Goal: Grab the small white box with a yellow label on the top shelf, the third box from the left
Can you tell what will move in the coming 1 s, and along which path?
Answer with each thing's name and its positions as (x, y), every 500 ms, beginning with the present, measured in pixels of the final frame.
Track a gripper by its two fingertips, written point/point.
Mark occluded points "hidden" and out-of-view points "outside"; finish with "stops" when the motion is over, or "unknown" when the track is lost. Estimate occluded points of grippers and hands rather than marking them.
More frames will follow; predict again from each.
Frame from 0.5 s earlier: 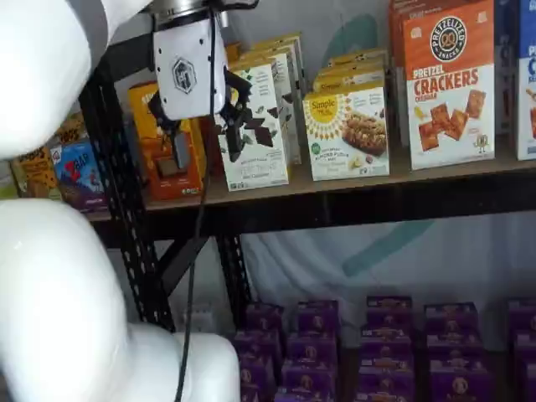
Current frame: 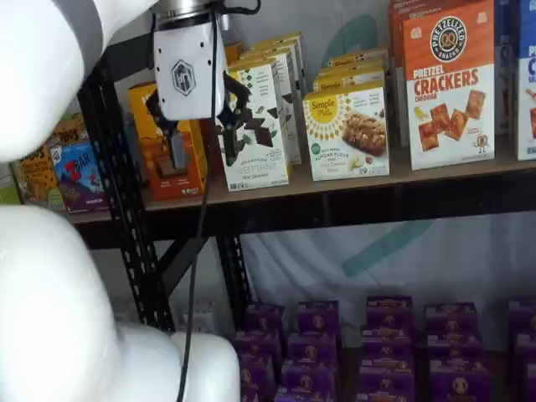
gripper: (181, 163)/(230, 162) (205, 166)/(253, 157) (250, 158)/(296, 147)

